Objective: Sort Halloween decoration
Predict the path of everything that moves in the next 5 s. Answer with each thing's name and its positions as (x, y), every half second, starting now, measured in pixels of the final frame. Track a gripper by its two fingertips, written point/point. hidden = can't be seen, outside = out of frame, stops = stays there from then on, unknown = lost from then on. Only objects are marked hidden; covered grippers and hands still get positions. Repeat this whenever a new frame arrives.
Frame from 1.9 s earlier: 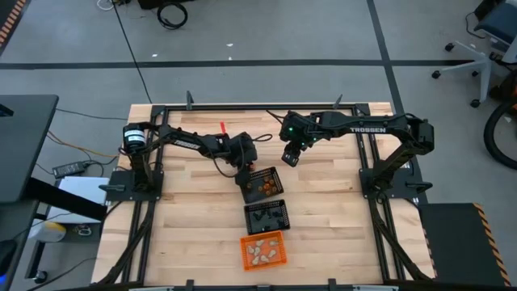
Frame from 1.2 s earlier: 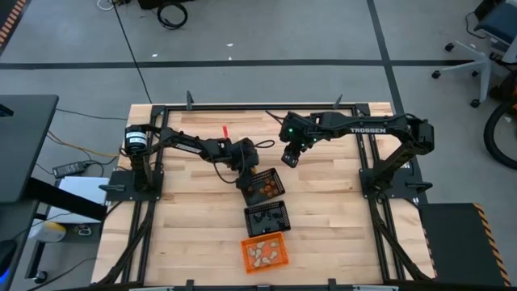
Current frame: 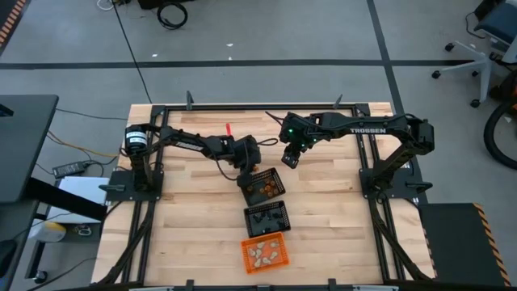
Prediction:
robot's left gripper: (256, 167)/(256, 170) (252, 163)/(252, 165) (255, 175)/(254, 177) (257, 182)/(256, 189) (244, 157)/(244, 164) (249, 160)/(249, 167) (245, 167)/(246, 173) (243, 168)/(244, 171) (245, 164)/(245, 164) (258, 181)/(258, 182) (259, 215)/(259, 215)

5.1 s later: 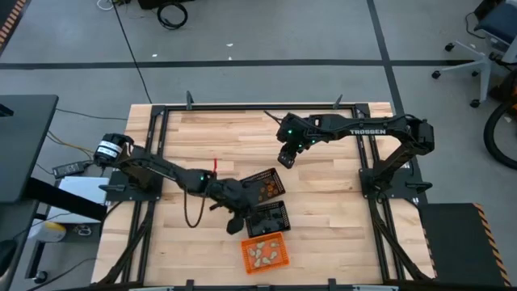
robot's left gripper: (260, 216)/(259, 217) (258, 216)/(258, 221) (258, 214)/(258, 221) (260, 183)/(261, 190) (256, 161)/(260, 167) (257, 163)/(260, 168) (257, 163)/(260, 168) (257, 163)/(260, 168) (256, 163)/(260, 168) (255, 164)/(258, 169) (238, 176)/(241, 183)
robot's right gripper: (280, 155)/(283, 149) (280, 163)/(284, 157) (281, 162)/(280, 155) (282, 163)/(281, 155) (273, 169)/(272, 158) (269, 172)/(267, 162) (267, 173)/(265, 163) (268, 173)/(267, 167) (271, 168)/(271, 164) (274, 171)/(273, 167) (261, 187)/(260, 183)

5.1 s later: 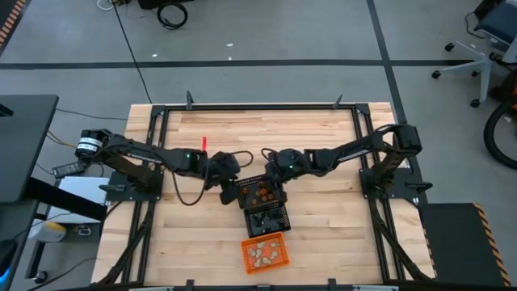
robot's left gripper: (238, 178)/(240, 185) (235, 179)/(237, 186) (239, 174)/(242, 181) (237, 173)/(239, 181) (224, 190)/(225, 197) (223, 190)/(224, 197) (236, 187)/(236, 195) (236, 183)/(237, 191) (224, 168)/(225, 173) (204, 152)/(206, 155) (195, 147)/(197, 149)
robot's right gripper: (259, 187)/(258, 183) (260, 191)/(259, 186) (266, 183)/(266, 175) (285, 180)/(286, 173) (267, 182)/(268, 175) (283, 176)/(285, 169) (294, 155)/(297, 147) (302, 147)/(305, 141) (318, 136)/(320, 132) (336, 130)/(338, 127) (343, 131)/(344, 129)

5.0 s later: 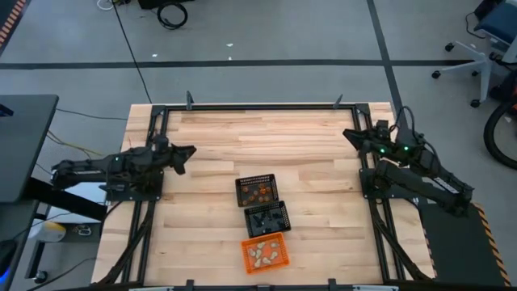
robot's right gripper: (343, 131)/(344, 129) (330, 133)/(330, 132) (327, 133)/(328, 133) stops

